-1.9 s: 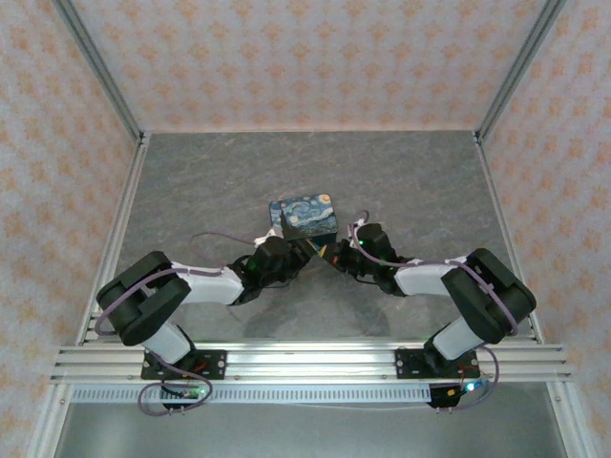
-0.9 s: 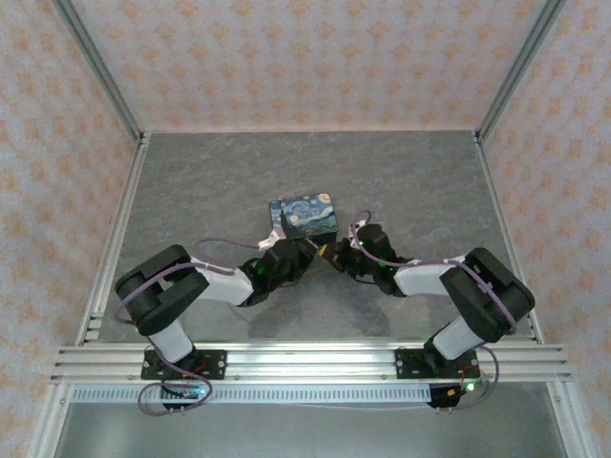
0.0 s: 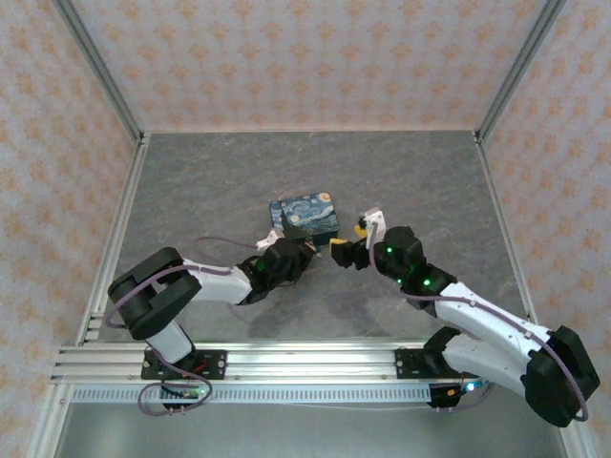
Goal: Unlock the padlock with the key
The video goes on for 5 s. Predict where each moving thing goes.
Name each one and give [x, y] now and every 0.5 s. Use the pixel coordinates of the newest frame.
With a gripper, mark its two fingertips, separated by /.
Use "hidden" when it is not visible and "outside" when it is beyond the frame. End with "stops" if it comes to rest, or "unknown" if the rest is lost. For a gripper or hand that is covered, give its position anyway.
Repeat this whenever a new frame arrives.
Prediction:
robot's left gripper: [311, 250]/[311, 249] [310, 250]/[311, 249] [312, 250]/[313, 249] [313, 250]/[313, 249] [312, 249]/[312, 249] [311, 249]/[311, 249] [311, 249]/[312, 248] [311, 248]/[311, 247] [309, 250]/[310, 247] [299, 251]/[306, 241] [261, 237]/[275, 222]
robot's right gripper: [333, 240]/[355, 229] [328, 276]/[341, 251] [328, 270]/[335, 252] [323, 264]/[329, 251] [321, 261]/[324, 254] [320, 255]/[321, 252] [321, 253]/[321, 253] [320, 252]/[320, 252] [319, 253]/[319, 253] [322, 252]/[322, 252] [328, 250]/[329, 249]

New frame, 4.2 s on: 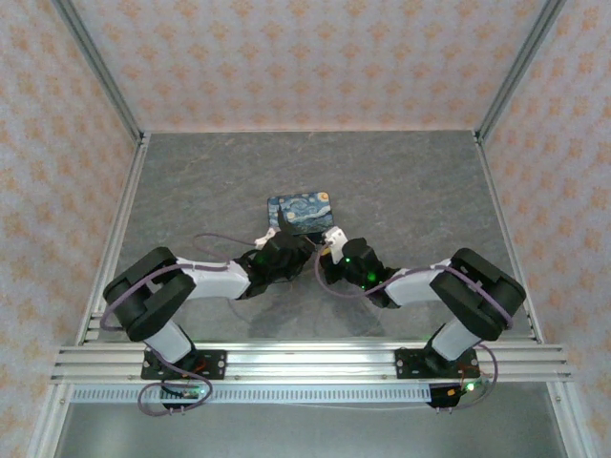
robot's left gripper: [307, 254]/[312, 246] [283, 245]/[292, 232] [256, 231]/[274, 217] [266, 227]/[286, 217] [267, 235]/[287, 225] [264, 235]/[286, 226] [290, 217]/[311, 209] [296, 221]/[318, 215] stops
robot's right gripper: [320, 253]/[320, 253] [326, 250]/[326, 250] [327, 250]/[334, 249] [317, 229]/[327, 229] [312, 228]/[323, 229] [317, 239]/[328, 238] [316, 238]/[325, 238] [313, 240]/[319, 239] [309, 242]/[314, 240] stops

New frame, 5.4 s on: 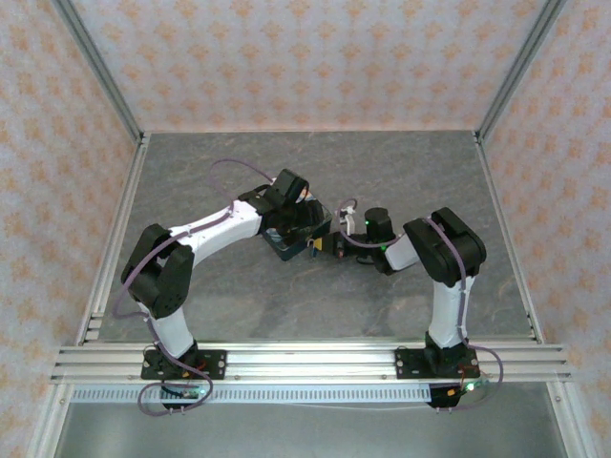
Starry Night patterned box: [295, 224] [293, 224] [289, 225] [288, 225] [288, 225] [286, 222] [283, 218] [279, 214] stops
small blue padlock: [312, 248] [313, 244] [316, 239] [322, 237] stops
small metal key: [313, 258] [312, 254] [311, 247] [314, 241] stops
robot's left gripper: [296, 222]/[318, 216] [296, 225]/[318, 218] [294, 226]/[317, 219] [280, 221]/[304, 213] [271, 220]/[295, 210] [261, 208]/[284, 198] [247, 192]/[273, 182] [189, 224]/[221, 208] [167, 233]/[203, 219] [176, 223]/[212, 217] [178, 220]/[212, 215]
robot's right gripper: [315, 243]/[315, 243] [318, 237]/[318, 237] [321, 230]/[321, 230] [339, 230]/[339, 230] [357, 225]/[369, 228] [371, 223]/[402, 232] [413, 206]/[447, 219] [424, 214]/[458, 225] [413, 214]/[445, 221] [416, 206]/[447, 214] [415, 207]/[446, 215]

